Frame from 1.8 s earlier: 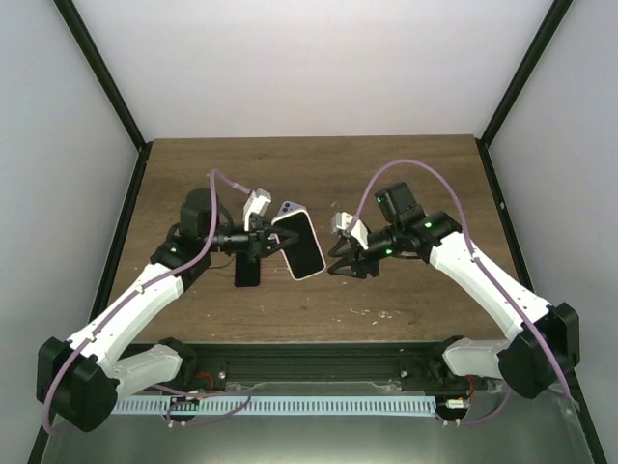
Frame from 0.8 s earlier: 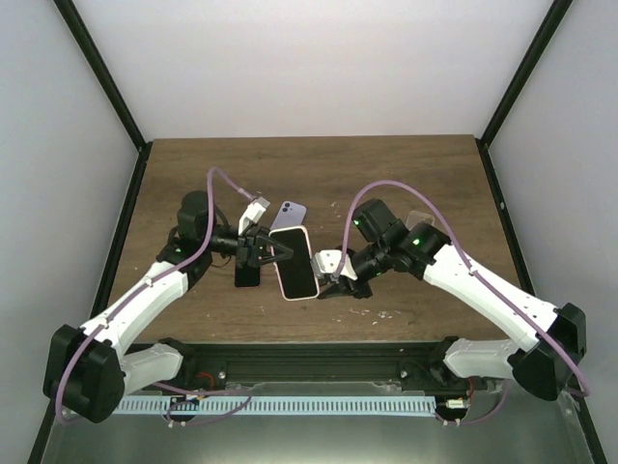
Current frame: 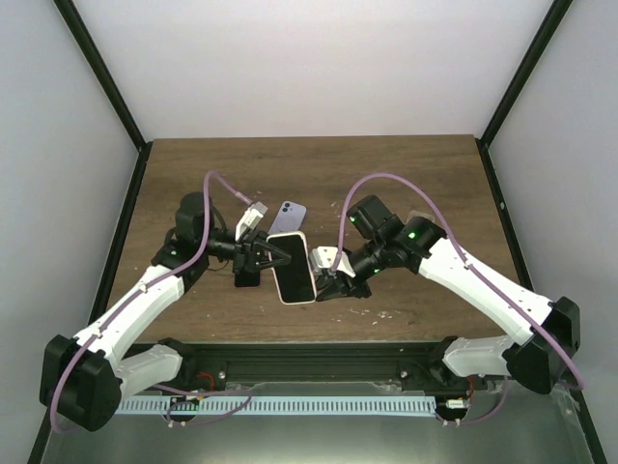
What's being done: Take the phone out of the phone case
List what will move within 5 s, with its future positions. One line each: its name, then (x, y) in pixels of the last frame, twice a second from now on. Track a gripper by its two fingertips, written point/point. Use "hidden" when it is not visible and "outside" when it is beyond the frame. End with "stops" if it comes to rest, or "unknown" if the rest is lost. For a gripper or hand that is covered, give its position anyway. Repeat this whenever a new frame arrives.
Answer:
dark phone with teal edges: (292, 268) (290, 262) (290, 264) (291, 266) (291, 267) (292, 260) (292, 251) (295, 245) (307, 244) (338, 235) (353, 252)
cream phone case: (292, 268) (290, 262) (290, 264) (291, 266) (291, 267) (292, 260) (292, 251) (295, 245) (307, 244) (338, 235) (353, 252)
robot's left gripper: (291, 257)/(290, 259) (291, 252)/(290, 254) (292, 256)/(291, 258) (292, 256)/(291, 258) (293, 256)/(292, 257) (293, 254)/(292, 255) (293, 240)/(293, 242) (295, 233)/(295, 235) (305, 231)/(306, 233) (296, 211)/(314, 218) (330, 259)/(345, 273)
robot's right gripper: (316, 300)/(313, 291) (314, 291)/(313, 286) (314, 304)/(307, 282) (310, 293)/(307, 285) (313, 298)/(308, 285) (312, 290)/(310, 283) (311, 267)/(312, 252) (307, 258)/(310, 243) (314, 258)/(314, 258) (344, 250)/(345, 250) (355, 266)/(356, 267)

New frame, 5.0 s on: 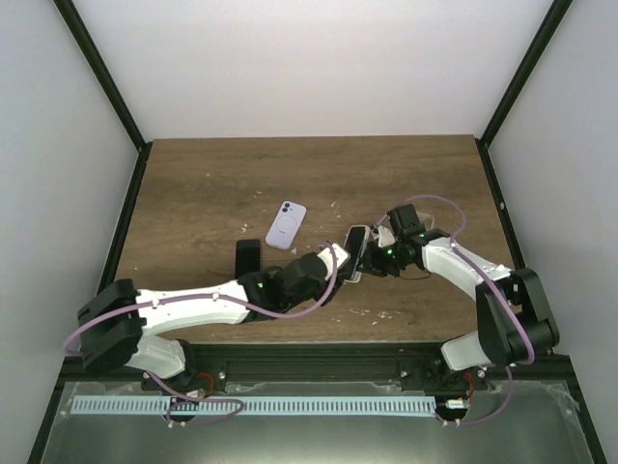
dark phone with teal edges: (354, 253) (354, 254) (353, 254) (352, 255) (347, 251) (318, 243) (287, 261) (269, 265) (253, 258) stops
cream phone case: (354, 253) (354, 254) (353, 254) (352, 254) (352, 248) (364, 227) (366, 219) (366, 218) (366, 218) (368, 218) (376, 221)
black phone with pink edges: (247, 263) (247, 263) (247, 263) (247, 263) (247, 263) (247, 263) (247, 263) (246, 263) (229, 262) stops
robot's left gripper: (331, 261)/(346, 275) (341, 261)/(357, 277) (342, 265)/(353, 278) (347, 272)/(349, 276) (339, 264)/(341, 265) (309, 260)/(311, 261) (279, 283)/(281, 284) (273, 287)/(274, 287) (258, 279)/(259, 280) (258, 279)/(262, 281) (258, 281)/(272, 286)
robot's right gripper: (356, 267)/(357, 268) (355, 270)/(356, 270) (354, 270)/(355, 270) (353, 269)/(355, 270) (355, 263)/(356, 263) (367, 243)/(368, 243) (369, 232)/(371, 232) (370, 232)/(371, 232) (370, 232)/(371, 232) (370, 234)/(371, 234) (383, 225)/(384, 225)

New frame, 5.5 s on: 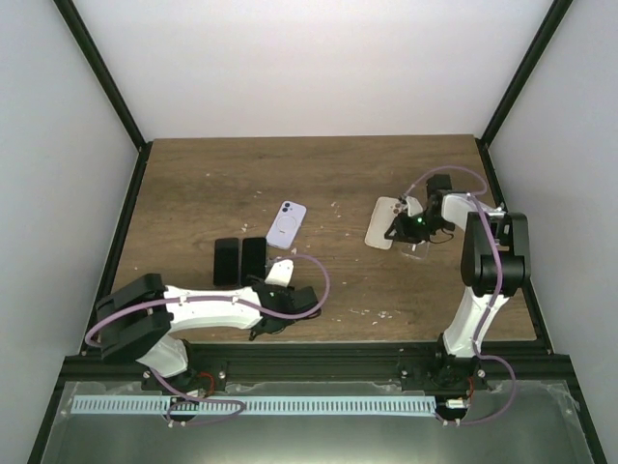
dark phone with teal edges: (253, 261) (253, 261) (253, 261) (253, 261) (255, 265) (258, 272) (260, 278) stops
lavender phone case: (286, 225) (286, 226) (286, 226) (287, 226) (292, 231) (299, 229) (305, 220) (301, 210) stops
dark phone with blue edges: (286, 225) (286, 226) (286, 226) (287, 226) (292, 231) (299, 229) (305, 220) (301, 210) stops
robot's left gripper: (252, 278)/(278, 285) (255, 251)/(289, 257) (269, 223)/(301, 230) (266, 224)/(296, 232) (273, 224)/(297, 231) (291, 237)/(314, 240) (295, 223)/(313, 225) (298, 212)/(309, 218) stops
robot's right gripper: (386, 236)/(393, 238) (393, 220)/(408, 221) (380, 223)/(392, 215) (380, 222)/(392, 213) (379, 223)/(391, 214) (379, 223)/(391, 215) (353, 231)/(362, 213) (316, 239)/(318, 224) (312, 248)/(305, 233) (310, 244)/(304, 232) (307, 241)/(304, 232)

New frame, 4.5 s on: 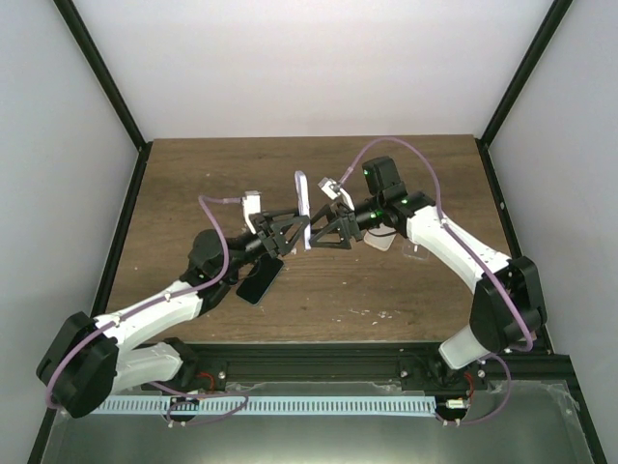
lavender phone case: (303, 210) (302, 210) (302, 211) (309, 210) (300, 219) (295, 235) (294, 244) (295, 246) (295, 247) (299, 250) (302, 255)
dark phone with blue edges: (303, 210) (302, 210) (302, 211) (309, 210) (300, 219) (295, 235) (294, 244) (295, 246) (295, 247) (299, 250) (302, 255)
robot's left gripper: (300, 211)/(308, 218) (299, 210)/(307, 217) (290, 211)/(304, 216) (298, 209)/(311, 207) (298, 216)/(301, 215) (290, 238)/(291, 239) (294, 240)/(294, 242) (295, 240)/(296, 245) (291, 237)/(292, 242) (295, 239)/(296, 241) (299, 243)/(299, 244)
robot's right gripper: (310, 244)/(304, 232) (307, 241)/(304, 232) (305, 242)/(308, 231) (310, 238)/(323, 227) (308, 246)/(324, 229) (327, 257)/(333, 230) (319, 282)/(317, 266) (314, 275)/(313, 272) (314, 275)/(314, 272) (318, 279)/(318, 273) (323, 284)/(322, 277)

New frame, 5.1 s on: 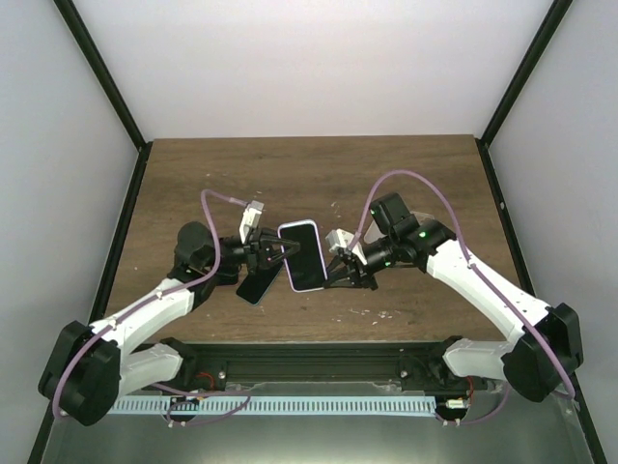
lavender phone case: (302, 256) (302, 255) (304, 253) (305, 247) (305, 242) (304, 233) (304, 229) (310, 226) (320, 242) (337, 248) (340, 251)
dark phone with blue edges: (302, 256) (302, 255) (304, 253) (305, 247) (305, 242) (304, 233) (304, 229) (310, 226) (320, 242) (337, 248) (340, 251)
robot's left gripper: (299, 244)/(299, 246) (300, 243)/(300, 245) (301, 242)/(301, 243) (304, 232)/(304, 233) (306, 230)/(306, 231) (303, 223)/(303, 224) (303, 219)/(303, 220) (307, 216)/(308, 217) (300, 230)/(311, 231) (293, 250)/(308, 254) (332, 266)/(348, 279)
robot's right gripper: (324, 286)/(322, 279) (323, 287)/(320, 277) (323, 286)/(321, 276) (323, 278)/(321, 268) (322, 272)/(320, 263) (319, 255)/(320, 243) (318, 242)/(319, 230) (319, 235)/(319, 232) (330, 253)/(330, 253) (344, 259)/(345, 259) (348, 265)/(349, 266)

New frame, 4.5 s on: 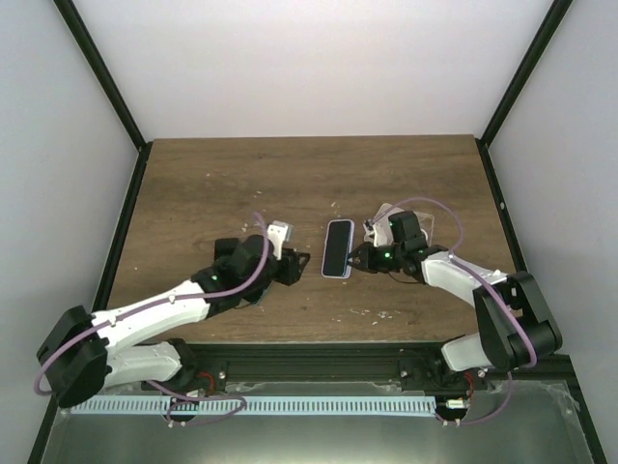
lavender phone case: (338, 248) (340, 251) (342, 255) (342, 255) (339, 252) (344, 248) (351, 241) (353, 238) (356, 237) (364, 231) (373, 222)
dark phone with blue edges: (338, 248) (340, 251) (342, 255) (342, 255) (338, 252) (320, 260) (302, 276) (297, 277) (285, 274) stops
robot's left gripper: (295, 252)/(310, 256) (334, 267)/(349, 279) (337, 273)/(346, 283) (338, 272)/(345, 279) (333, 268)/(335, 269) (317, 257)/(319, 258) (293, 298)/(294, 299) (294, 301)/(295, 302) (279, 296)/(294, 307) (309, 286)/(327, 297) (322, 274)/(339, 280)
robot's right gripper: (344, 259)/(345, 260) (348, 266)/(349, 266) (348, 267)/(349, 268) (348, 267)/(349, 267) (343, 261)/(344, 262) (351, 260)/(352, 261) (357, 250)/(358, 250) (358, 248)/(359, 249) (359, 248)/(360, 248) (370, 242)/(371, 243) (377, 233)/(378, 234)

